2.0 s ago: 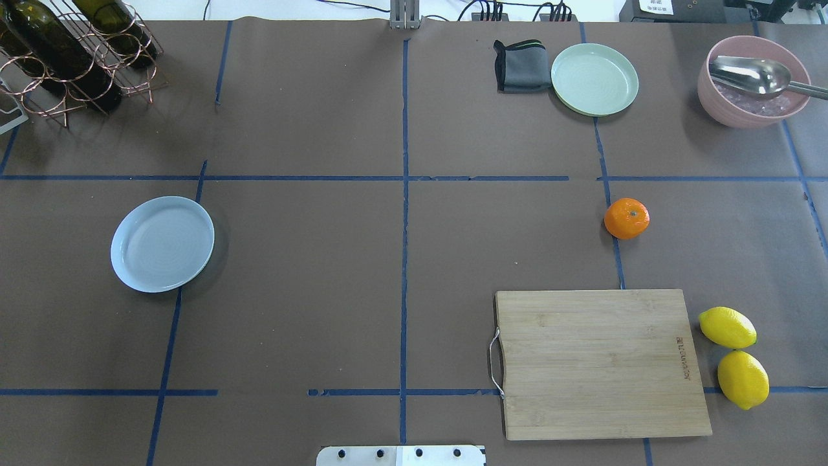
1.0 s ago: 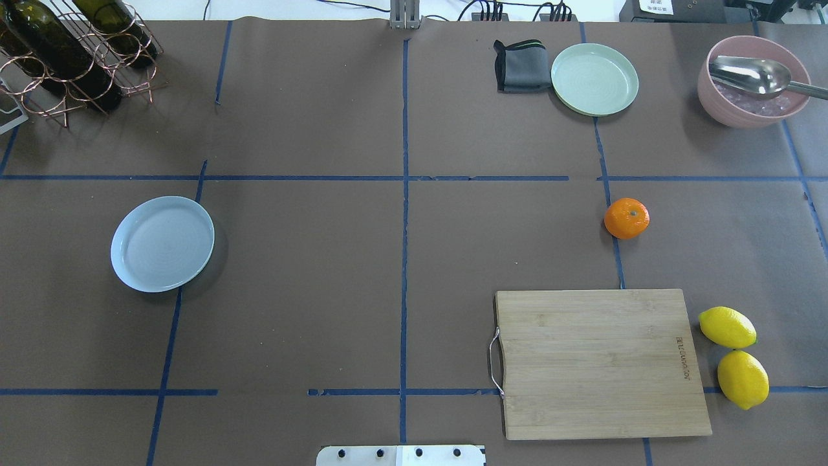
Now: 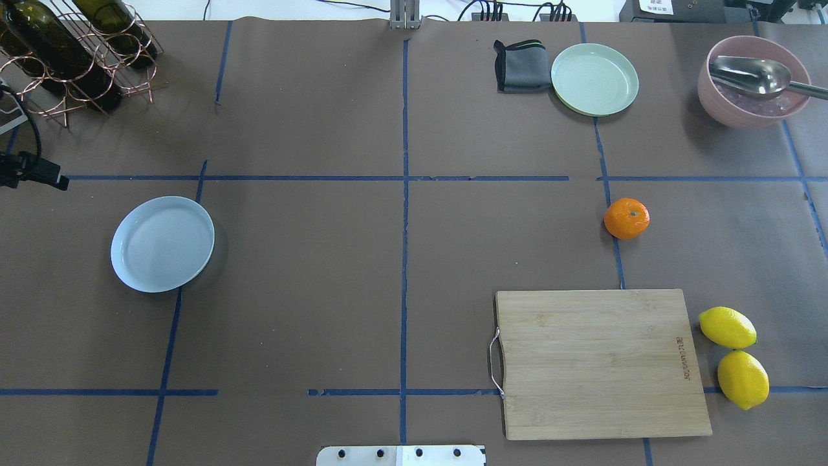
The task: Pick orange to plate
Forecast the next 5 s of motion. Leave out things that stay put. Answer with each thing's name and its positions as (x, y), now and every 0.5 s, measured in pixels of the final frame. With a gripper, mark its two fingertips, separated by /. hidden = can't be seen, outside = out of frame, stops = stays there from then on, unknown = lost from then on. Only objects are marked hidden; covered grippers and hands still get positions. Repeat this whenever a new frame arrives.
light blue plate: (163, 243) (163, 243) (163, 243) (163, 243) (164, 244) (169, 243) (209, 191) (314, 177) (382, 199) (395, 215) (408, 230)
robot's left gripper: (14, 178)/(60, 182) (52, 212)/(94, 211) (81, 236)/(124, 235) (99, 245)/(138, 244) (113, 247)/(129, 246) (117, 243)/(118, 243) (155, 189)/(156, 188) (296, 195)/(297, 194) (360, 237)/(361, 236) (348, 243)/(366, 236) (303, 213)/(348, 198)
robot's right gripper: outside outside outside outside outside outside outside outside (825, 143)/outside (805, 146)/outside (728, 167)/(778, 170)

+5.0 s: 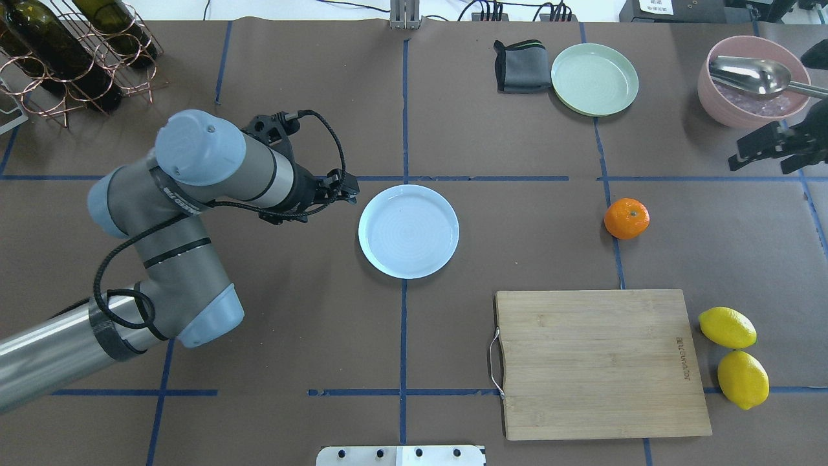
orange: (626, 219) (626, 219) (626, 219) (626, 219) (627, 220) (627, 220) (623, 216) (559, 204) (495, 214) (447, 222) (416, 225)
robot's left gripper: (299, 210)/(344, 195) (239, 161)/(291, 154) (203, 141)/(259, 138) (195, 137)/(251, 134) (193, 137)/(248, 134) (178, 128)/(234, 127) (128, 110)/(185, 118) outside/(50, 108) outside outside outside
robot's right gripper: (720, 170)/(770, 172) (651, 203)/(699, 203) (614, 210)/(660, 208) (605, 213)/(650, 209) (608, 217)/(653, 213) (607, 221)/(648, 217) (599, 215)/(636, 211) (544, 196)/(584, 194) (468, 215)/(508, 214) (408, 224)/(446, 222) (397, 228)/(435, 226)

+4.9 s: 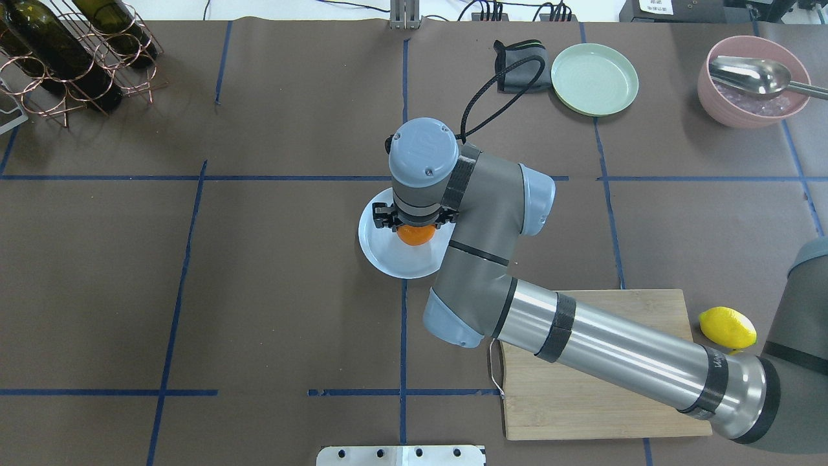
robot's right gripper: (398, 228)/(436, 225) (387, 221)/(434, 219) (436, 186)/(489, 184) (549, 152)/(603, 146) (661, 130)/(713, 118) (783, 131)/outside outside outside outside outside outside

